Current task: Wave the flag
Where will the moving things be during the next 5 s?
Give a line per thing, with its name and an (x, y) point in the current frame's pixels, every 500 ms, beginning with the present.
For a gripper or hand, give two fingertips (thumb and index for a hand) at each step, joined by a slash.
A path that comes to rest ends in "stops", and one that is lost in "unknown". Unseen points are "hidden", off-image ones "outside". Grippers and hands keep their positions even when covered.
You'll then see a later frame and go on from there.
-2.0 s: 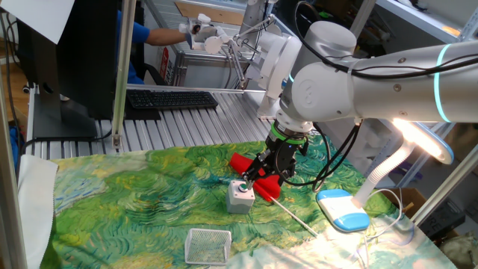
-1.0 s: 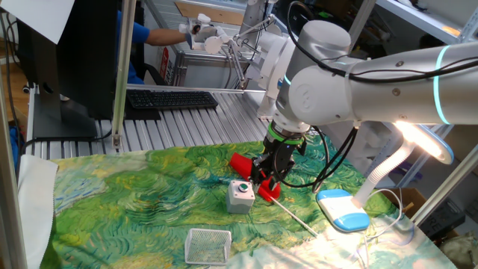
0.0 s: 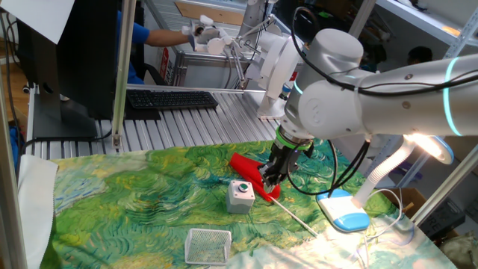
operator's gloved hand: (199, 28)/(205, 31) (202, 29)/(209, 33) (202, 29)/(209, 33) (199, 28)/(207, 32) (195, 24)/(202, 28) (189, 18)/(197, 22) (183, 12)/(191, 15) (183, 12)/(191, 15) (184, 13)/(192, 16) (187, 16)/(196, 19) (192, 19)/(201, 22)
gripper: (267, 191)/(267, 191) (271, 192)/(271, 192) (271, 192)/(271, 192) (271, 192)/(271, 192) (271, 192)/(271, 192) (270, 192)/(270, 192) (271, 192)/(271, 192) (270, 192)/(271, 192) (268, 193)/(274, 192) (275, 191)/(280, 190) (282, 195)/(287, 193)

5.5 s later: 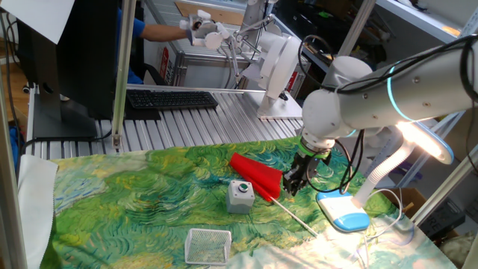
operator's gloved hand: (197, 22)/(205, 25) (199, 27)/(208, 30) (200, 29)/(209, 32) (201, 32)/(210, 35) stops
gripper: (288, 197)/(292, 195) (291, 202)/(296, 199) (290, 213)/(298, 209) (291, 214)/(298, 210) stops

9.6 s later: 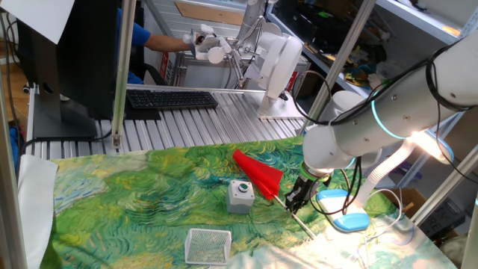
red flag on white stick: (266, 182) (266, 182) (267, 182) (267, 182) (267, 182) (267, 180) (268, 179) (268, 177) (267, 174) (270, 172) (273, 171)
operator's gloved hand: (201, 36)/(210, 40) (201, 36)/(210, 40) (201, 36)/(210, 40) (201, 37)/(210, 40) (201, 37)/(210, 40) (201, 33)/(211, 37) (202, 29)/(212, 33) (202, 25)/(213, 28) (201, 21)/(211, 24) (199, 15)/(209, 17) (196, 7)/(206, 10)
gripper: (289, 214)/(293, 213) (291, 213)/(291, 213) (290, 214)/(292, 213) (289, 215)/(292, 213) (290, 214)/(291, 214) (293, 212)/(293, 211) (296, 207)/(297, 207) (298, 203)/(299, 203) (300, 202)/(301, 202) (303, 198)/(304, 198) (301, 188)/(301, 188)

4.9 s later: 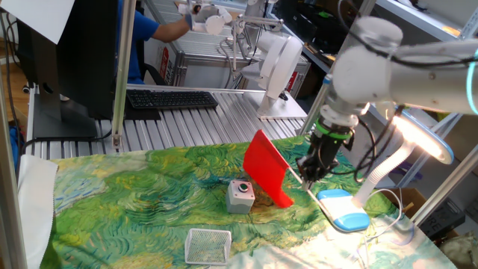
red flag on white stick: (274, 171) (270, 172) (264, 172) (263, 171) (263, 170) (262, 169) (255, 165) (240, 163) (236, 162) (240, 157) (241, 154)
operator's gloved hand: (196, 7)/(207, 10) (193, 7)/(203, 9) (189, 8)/(199, 11) (190, 8)/(201, 11) (201, 13)/(212, 17) (209, 19)/(220, 22) (200, 13)/(210, 16) (188, 9)/(199, 12) (192, 11)/(202, 14) (204, 11)/(215, 12) (209, 12)/(219, 10)
gripper: (304, 189)/(304, 189) (296, 191)/(297, 190) (282, 190)/(283, 190) (281, 190)/(282, 190) (281, 190)/(282, 190) (280, 189)/(281, 189) (267, 185)/(268, 185) (247, 189)/(247, 189) (243, 190)/(244, 190) (263, 181)/(264, 181) (278, 170)/(279, 169)

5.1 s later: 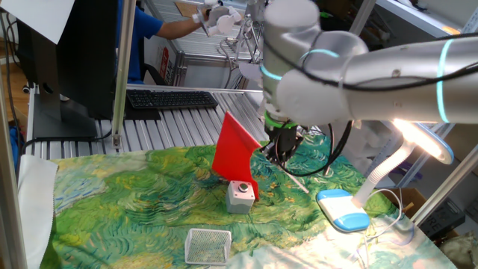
red flag on white stick: (241, 153) (238, 154) (238, 155) (239, 156) (242, 160) (242, 166) (241, 169) (241, 169) (241, 166) (239, 162) (240, 160)
gripper: (281, 168)/(282, 167) (281, 168)/(281, 168) (279, 170)/(280, 170) (277, 173)/(278, 172) (273, 176)/(274, 176) (268, 179)/(268, 179) (264, 181)/(265, 182) (264, 181)/(264, 182) (264, 181)/(265, 182) (266, 181)/(267, 181) (271, 180)/(271, 180)

